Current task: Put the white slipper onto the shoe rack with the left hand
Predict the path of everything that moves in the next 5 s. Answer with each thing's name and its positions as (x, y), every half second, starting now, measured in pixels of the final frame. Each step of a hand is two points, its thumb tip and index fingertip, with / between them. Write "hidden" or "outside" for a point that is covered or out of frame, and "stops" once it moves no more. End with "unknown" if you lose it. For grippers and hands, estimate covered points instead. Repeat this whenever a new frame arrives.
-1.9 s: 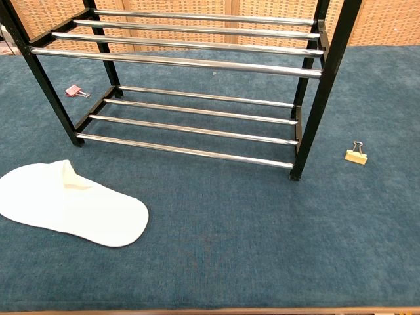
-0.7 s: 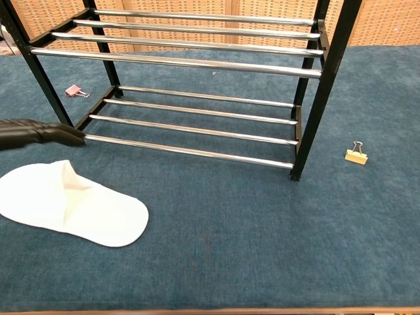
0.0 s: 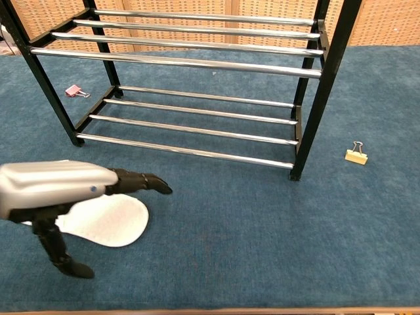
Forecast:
white slipper: (70, 204) (70, 204) (67, 207) (67, 207) (67, 207) (56, 210) (39, 210) (25, 199) (21, 193) stops
left robot hand: (93, 275)/(171, 192) (105, 291)/(181, 212) (75, 312)/(166, 230) (63, 311)/(161, 227) (68, 307)/(162, 227) (46, 311)/(142, 249) (10, 314)/(103, 272) (0, 312)/(50, 269) (0, 290)/(15, 208) (0, 230)/(15, 148) (14, 190)/(30, 114)

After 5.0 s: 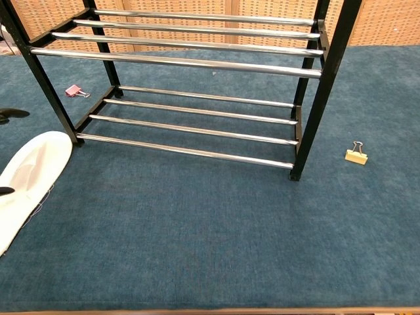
white slipper: (21, 193) (21, 193) (21, 193) (21, 194) (21, 200) (21, 167) (52, 102) (85, 64) (120, 50) (110, 37) (95, 33)
left robot hand: (14, 190)/(30, 114) (28, 185)/(39, 114) (31, 173)/(46, 139) (24, 166)/(28, 151) (26, 163)/(31, 156) (0, 152)/(13, 142) (14, 97)/(53, 64) (84, 37)/(114, 16) (125, 33)/(147, 17) (122, 20)/(141, 3) (108, 16)/(127, 1)

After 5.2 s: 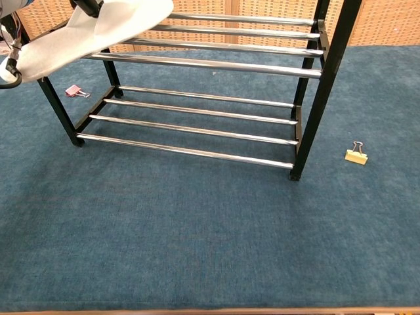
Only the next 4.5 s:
white slipper: (89, 31) (87, 30) (96, 26) (98, 29) stops
left robot hand: (102, 14)/(121, 0) (101, 13)/(120, 0) (108, 7)/(129, 0) (110, 15)/(136, 0) (106, 31)/(128, 0) (104, 37)/(112, 0) (100, 62)/(89, 14) (60, 122)/(98, 55) (16, 169)/(94, 89) outside

